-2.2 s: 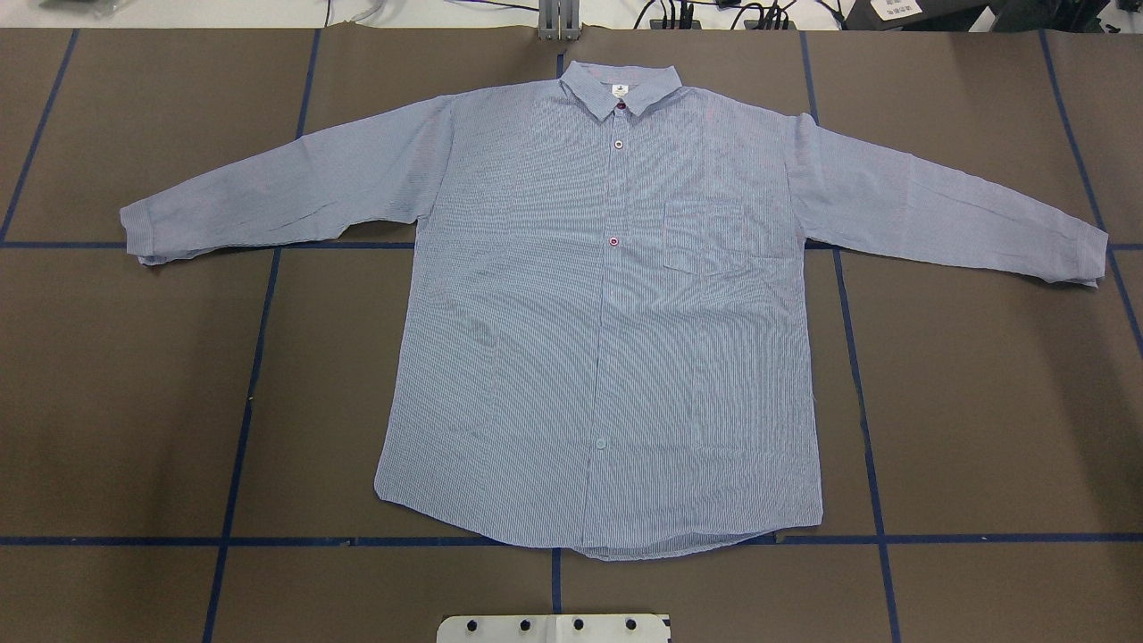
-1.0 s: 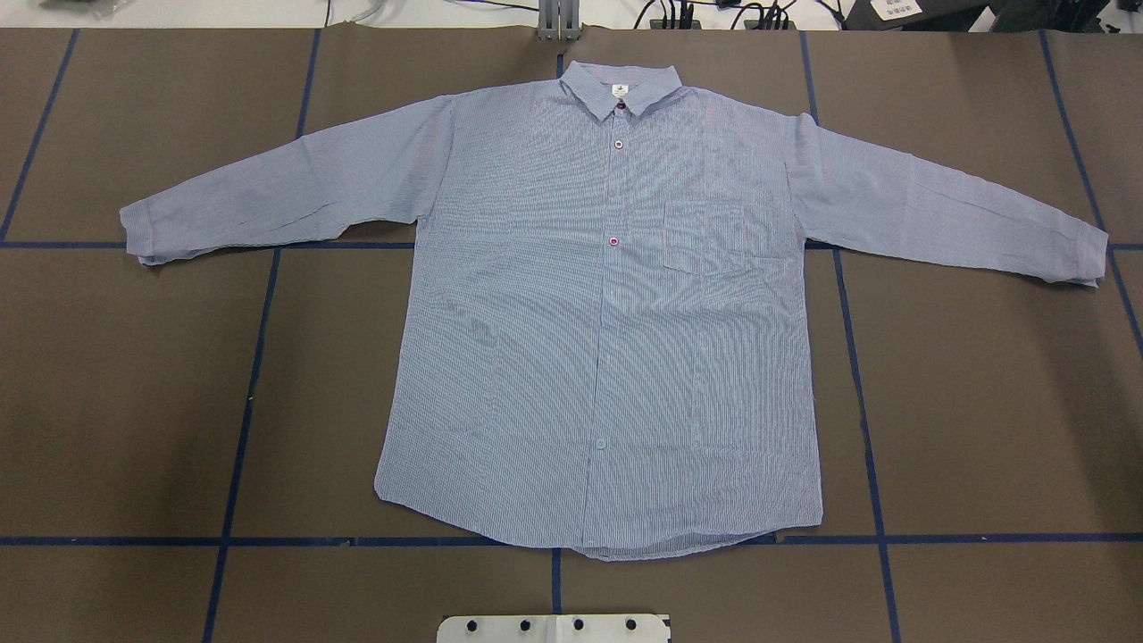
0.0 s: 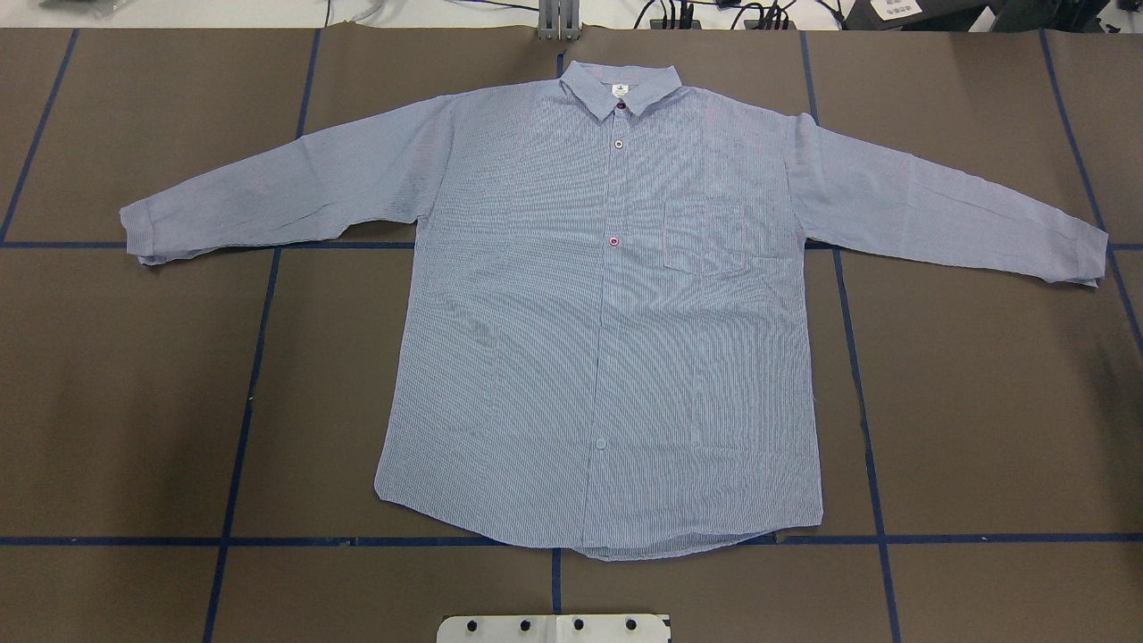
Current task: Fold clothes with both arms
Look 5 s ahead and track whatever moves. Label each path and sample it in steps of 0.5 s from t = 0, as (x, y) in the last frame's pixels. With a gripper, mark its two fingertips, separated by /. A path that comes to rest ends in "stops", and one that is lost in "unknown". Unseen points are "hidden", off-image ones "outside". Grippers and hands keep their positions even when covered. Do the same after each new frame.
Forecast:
robot's right gripper: outside (1104, 265)/outside (1095, 267)/outside (1089, 273)/(1127, 271) (1086, 277)/(1119, 275) (1099, 281)/(1108, 280) (1095, 274)/(1095, 274) (1099, 263)/(1099, 263) (1101, 273)/(1115, 273) (1092, 274)/(1112, 274) (1090, 270)/(1111, 269)

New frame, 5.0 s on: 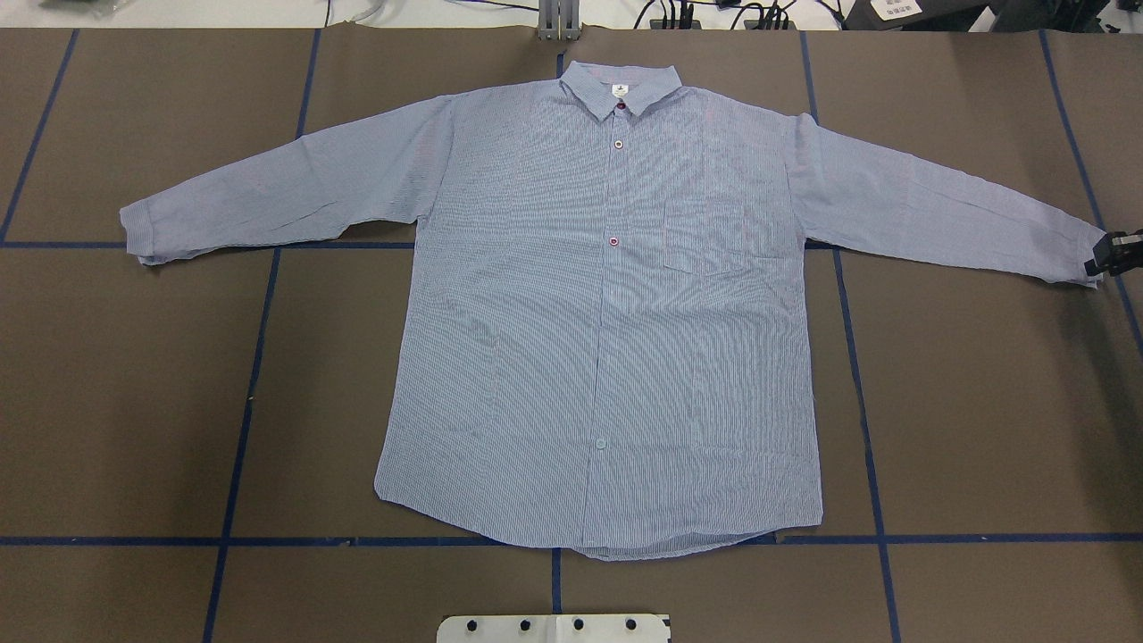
blue striped shirt: (611, 298) (611, 298) (611, 298) (611, 298) (611, 298) (611, 297) (608, 296) (595, 298) (580, 301) (574, 304) (571, 305)
robot's right gripper: (1090, 270)/(1111, 269) (1093, 274)/(1116, 274) (1091, 277)/(1116, 277) (1086, 280)/(1112, 280) (1091, 280)/(1100, 279) (1097, 268)/(1098, 268) (1086, 214)/(1086, 214) (940, 142)/(941, 142) (747, 99)/(747, 99) (626, 95)/(627, 95) (576, 132)/(576, 132)

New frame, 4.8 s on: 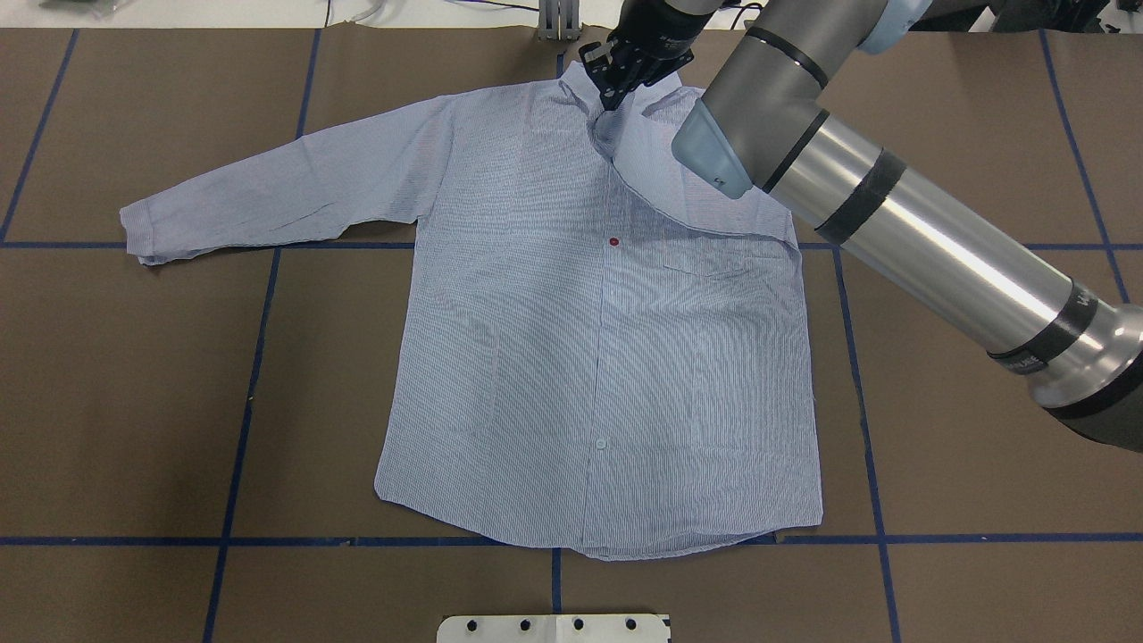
robot's left gripper: outside outside outside outside outside outside/(14, 226) (45, 256)/(100, 234) (93, 239)/(146, 217) (114, 241)/(157, 223) (121, 245)/(155, 231) (128, 243)/(150, 234)
robot's right gripper: (595, 116)/(595, 116) (542, 156)/(543, 156) (485, 174)/(527, 158) (465, 169)/(532, 153) (586, 165)/(659, 151) (763, 168)/(840, 146) (880, 188)/(955, 165) (920, 214)/(995, 192) stops

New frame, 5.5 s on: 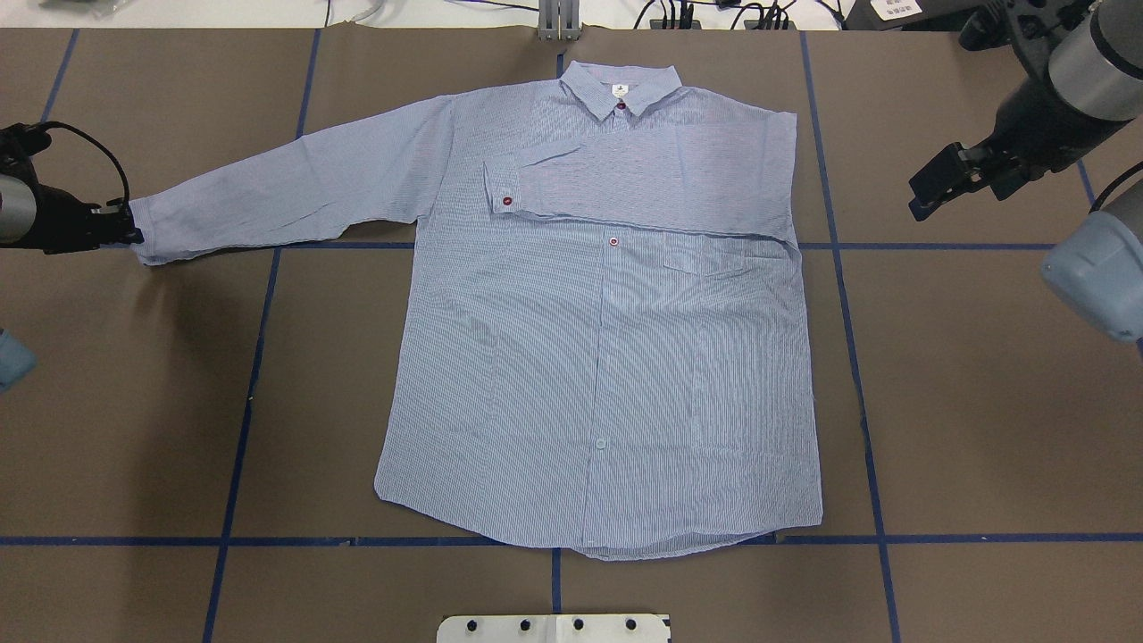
blue striped shirt: (570, 305) (578, 308) (586, 310) (593, 312) (600, 316) stops
robot's left gripper: (138, 237)/(143, 235) (158, 216)/(159, 216) (238, 146)/(239, 146) (374, 102)/(375, 101) (549, 63)/(550, 62) (643, 91)/(644, 90) (670, 156)/(671, 156) (711, 255)/(714, 253) (718, 274)/(766, 245) (663, 277)/(727, 241) (521, 273)/(589, 248)
robot's right gripper: (917, 214)/(993, 194) (921, 216)/(996, 197) (960, 242)/(1037, 224) (1015, 266)/(1091, 251) (1037, 277)/(1113, 263) (1047, 276)/(1124, 263) (1046, 275)/(1123, 263) (1044, 274)/(1121, 262) (1041, 274)/(1118, 263) (1006, 262)/(1081, 256) (883, 308)/(951, 315)

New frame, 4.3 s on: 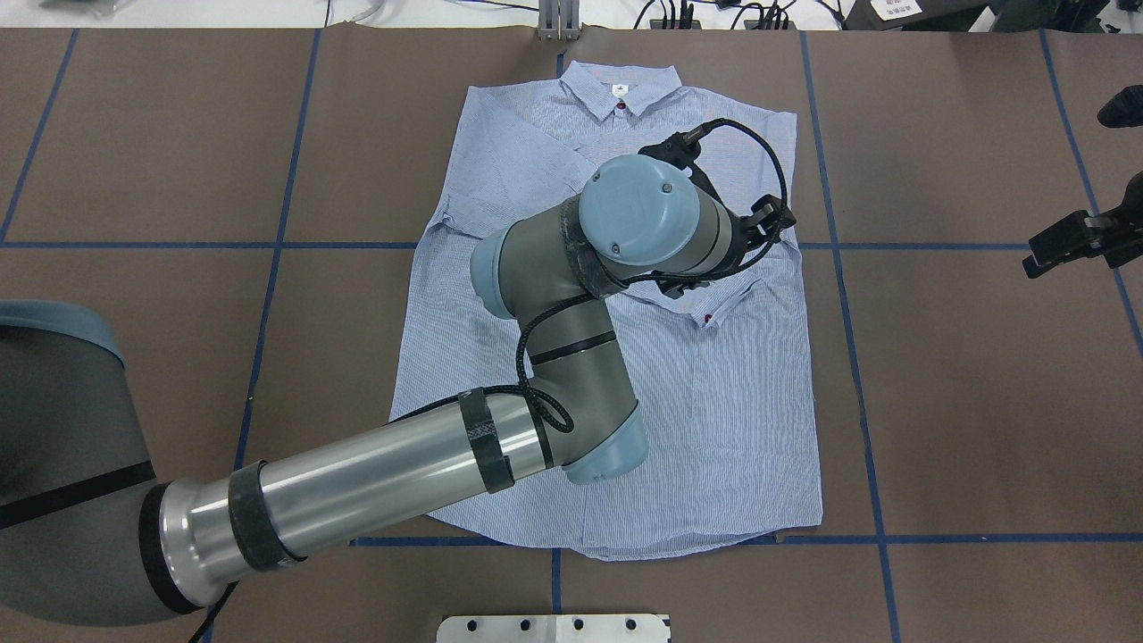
robot's left gripper: (703, 276)/(767, 237) (588, 274)/(653, 245) (461, 269)/(530, 249) (424, 266)/(494, 249) stops
robot's right gripper: (1030, 270)/(1105, 260) (938, 275)/(1009, 278) (832, 360)/(899, 368) (783, 444)/(850, 451) (786, 479)/(854, 485) (785, 496)/(849, 500) (791, 503)/(835, 506) (791, 506)/(832, 508) (797, 508)/(829, 510) (797, 513)/(825, 515) (809, 515)/(811, 515)

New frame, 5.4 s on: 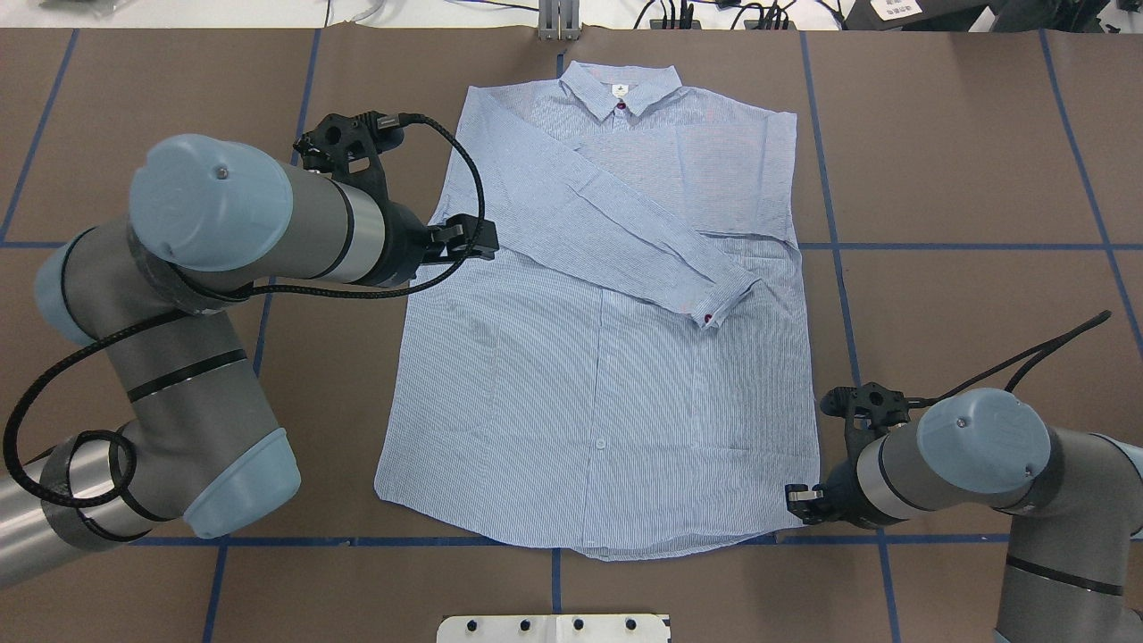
robot's left gripper: (413, 271)/(484, 254) (372, 322)/(441, 308) (364, 400)/(431, 393) (372, 436)/(438, 435) (366, 446)/(430, 447) (367, 453)/(425, 453) (371, 454)/(421, 454) (370, 456)/(413, 456) (371, 460)/(412, 460) stops
robot's right gripper: (806, 514)/(807, 514) (800, 504)/(800, 504) (796, 496)/(797, 496) (793, 492)/(794, 493) (793, 491)/(794, 491) (794, 487)/(795, 487) stops

